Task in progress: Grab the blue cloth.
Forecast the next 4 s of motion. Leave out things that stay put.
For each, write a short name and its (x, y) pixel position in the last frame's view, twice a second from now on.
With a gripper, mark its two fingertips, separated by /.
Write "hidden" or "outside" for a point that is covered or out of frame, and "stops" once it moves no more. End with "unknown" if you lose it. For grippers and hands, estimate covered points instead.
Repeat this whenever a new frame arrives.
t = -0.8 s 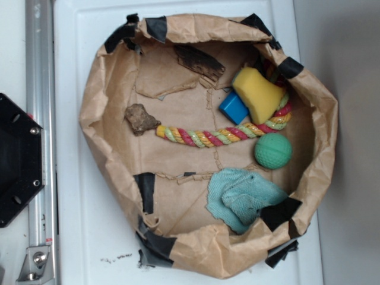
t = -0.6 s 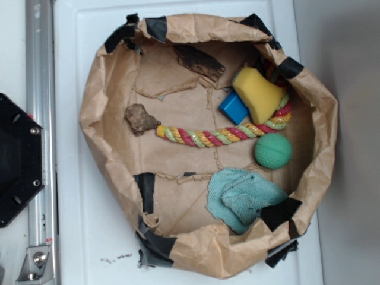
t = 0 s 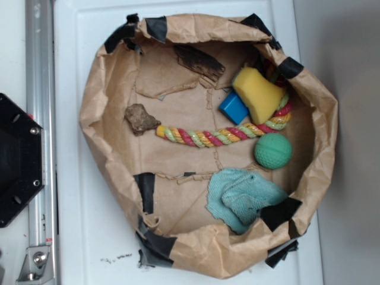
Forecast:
light blue cloth: (247, 200) (247, 200) (247, 200) (247, 200) (247, 200) (249, 200) (252, 200) (246, 198) (216, 165)
black robot gripper: outside outside (220, 151)/(264, 154) (220, 170)/(263, 175) (224, 188)/(261, 190) (235, 188)/(259, 185) (247, 189)/(256, 186) (240, 186)/(249, 185) (206, 150)/(216, 150)

